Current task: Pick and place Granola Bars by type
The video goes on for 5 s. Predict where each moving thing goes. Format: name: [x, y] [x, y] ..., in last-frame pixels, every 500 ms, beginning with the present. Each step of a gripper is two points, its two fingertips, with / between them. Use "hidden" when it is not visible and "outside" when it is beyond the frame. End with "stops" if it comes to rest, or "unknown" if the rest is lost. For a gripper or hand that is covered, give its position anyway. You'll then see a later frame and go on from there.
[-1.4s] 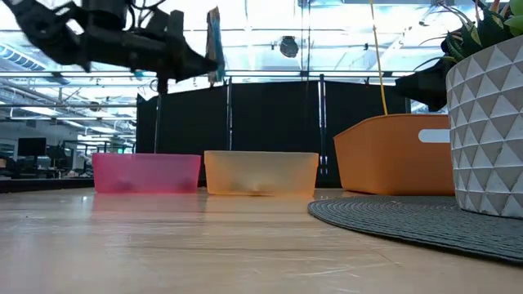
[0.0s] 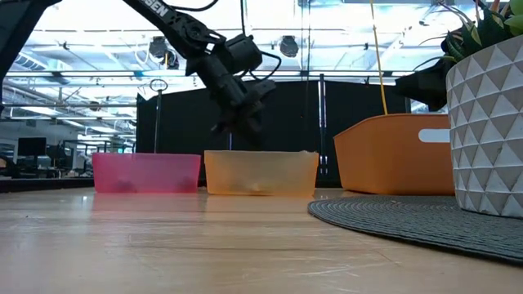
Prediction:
robot's left gripper: [264, 146]/[268, 143] [250, 88]/[253, 83] [192, 98]/[193, 92] [156, 86]/[156, 79] [143, 96]/[142, 90] [139, 107]/[137, 101] stops

